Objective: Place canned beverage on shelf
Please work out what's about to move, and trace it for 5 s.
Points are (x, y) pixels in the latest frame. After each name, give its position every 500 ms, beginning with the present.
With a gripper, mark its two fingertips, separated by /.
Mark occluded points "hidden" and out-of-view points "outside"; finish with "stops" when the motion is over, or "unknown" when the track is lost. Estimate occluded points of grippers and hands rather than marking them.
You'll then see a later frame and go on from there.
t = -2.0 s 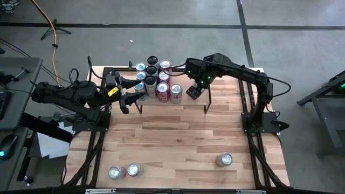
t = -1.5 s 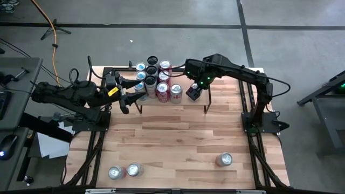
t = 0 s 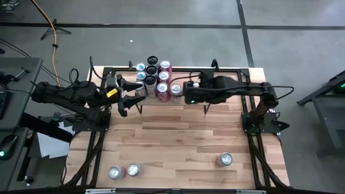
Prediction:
silver soda can: (195, 91) (194, 90) (194, 90) hidden (195, 84) (189, 78) (183, 79) (180, 81) stops
robot's left gripper: (143, 85)/(144, 94) (143, 87)/(145, 96) (143, 87)/(145, 96) (143, 87)/(145, 96) (143, 85)/(144, 94) (142, 83)/(143, 92) (140, 80)/(141, 89) stops
robot's right gripper: (191, 83)/(204, 84) (187, 86)/(200, 87) (187, 85)/(201, 85) (190, 84)/(200, 82) (190, 80)/(198, 73) (186, 78)/(190, 70) (182, 79)/(183, 71) (178, 82)/(178, 73) (177, 81)/(178, 71) (175, 72)/(177, 63) (187, 73)/(192, 64)

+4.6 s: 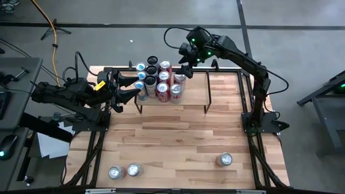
robot's left gripper: (139, 78)/(139, 88) (139, 79)/(140, 88) (139, 79)/(139, 88) (143, 85)/(144, 93) (144, 91)/(144, 91) (144, 91)/(144, 91) (145, 92)/(145, 92) (141, 96)/(141, 96) (143, 111)/(143, 111) (152, 122)/(152, 122) (148, 148)/(149, 149)
robot's right gripper: (176, 73)/(179, 64) (191, 74)/(197, 66) (192, 81)/(193, 81) (190, 80)/(190, 80) (186, 81)/(186, 81) (183, 81)/(183, 81) (187, 79)/(187, 79) (195, 78)/(195, 78) (195, 94)/(195, 94) (204, 120)/(204, 120) (206, 128)/(206, 128)

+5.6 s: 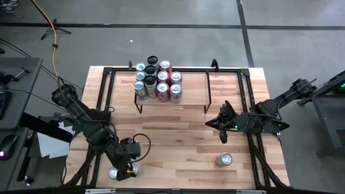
silver soda can: (135, 170) (135, 170) (135, 170) hidden hidden hidden (174, 120) (191, 84) (192, 87) stops
robot's left gripper: (135, 159)/(135, 172) (133, 165)/(133, 181) (134, 162)/(136, 178) (135, 159)/(135, 175) (135, 160)/(135, 176) (134, 163)/(133, 172) (165, 118)/(165, 128) (183, 77)/(186, 85) (187, 78)/(189, 86) (187, 79)/(188, 88) (188, 80)/(190, 89)
robot's right gripper: (206, 123)/(206, 123) (206, 123)/(206, 123) (206, 122)/(206, 122) (206, 122)/(206, 122) (206, 122)/(206, 122) (206, 122)/(206, 122) (205, 119)/(205, 119) (203, 115)/(203, 115) (208, 88)/(208, 88) (202, 86)/(202, 86) (202, 88)/(202, 88)

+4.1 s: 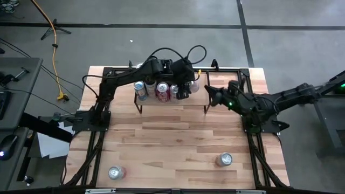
robot's left gripper: (187, 79)/(189, 86) (187, 81)/(189, 89) (189, 79)/(191, 89) (189, 79)/(190, 89) (190, 83)/(191, 92) (191, 82)/(192, 92) (192, 74)/(194, 89) (179, 73)/(182, 88) (170, 85)/(174, 101) (155, 86)/(157, 101) (154, 95)/(156, 101)
robot's right gripper: (206, 86)/(206, 86) (201, 87)/(201, 87) (202, 88)/(202, 88) (198, 92)/(198, 92) (198, 92)/(198, 92) (198, 91)/(198, 91) (198, 89)/(198, 89) (203, 89)/(203, 89) (201, 94)/(201, 94) (192, 98)/(192, 98) (190, 96)/(190, 96)

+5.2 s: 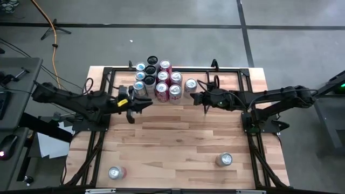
silver soda can: (190, 89) (190, 83) (189, 78) (187, 76) (186, 76) (185, 75) (183, 75) stops
robot's left gripper: (153, 100)/(153, 101) (148, 98)/(148, 98) stops
robot's right gripper: (191, 94)/(191, 94) (192, 88)/(192, 88) (195, 78)/(195, 78) (198, 70)/(198, 70) (194, 81)/(194, 81) (191, 76)/(191, 76) (189, 74)/(189, 74) (192, 81)/(192, 81) (189, 82)/(189, 82) (186, 81)/(186, 81) (186, 77)/(186, 77)

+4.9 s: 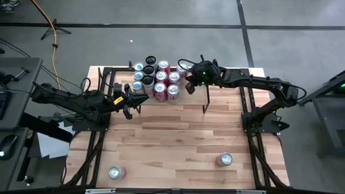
silver soda can: (182, 74) (181, 73) (181, 73) (181, 72) (181, 72) (181, 72) (181, 72) (178, 72) (175, 72) stops
robot's left gripper: (148, 96)/(148, 96) (148, 96)/(148, 96) (148, 96)/(148, 96) (148, 96)/(148, 96) (145, 98)/(145, 98) (131, 90)/(131, 90) (132, 85)/(132, 85) (133, 84)/(133, 84) (133, 84)/(133, 84) (127, 83)/(127, 83) (128, 86)/(128, 86)
robot's right gripper: (186, 78)/(186, 78) (185, 75)/(185, 75) (189, 77)/(189, 77) (191, 75)/(191, 75) (191, 75)/(191, 75) (198, 73)/(198, 73) (191, 74)/(191, 74) (185, 72)/(185, 72) (182, 71)/(182, 71) (196, 71)/(196, 71) (192, 85)/(192, 85)

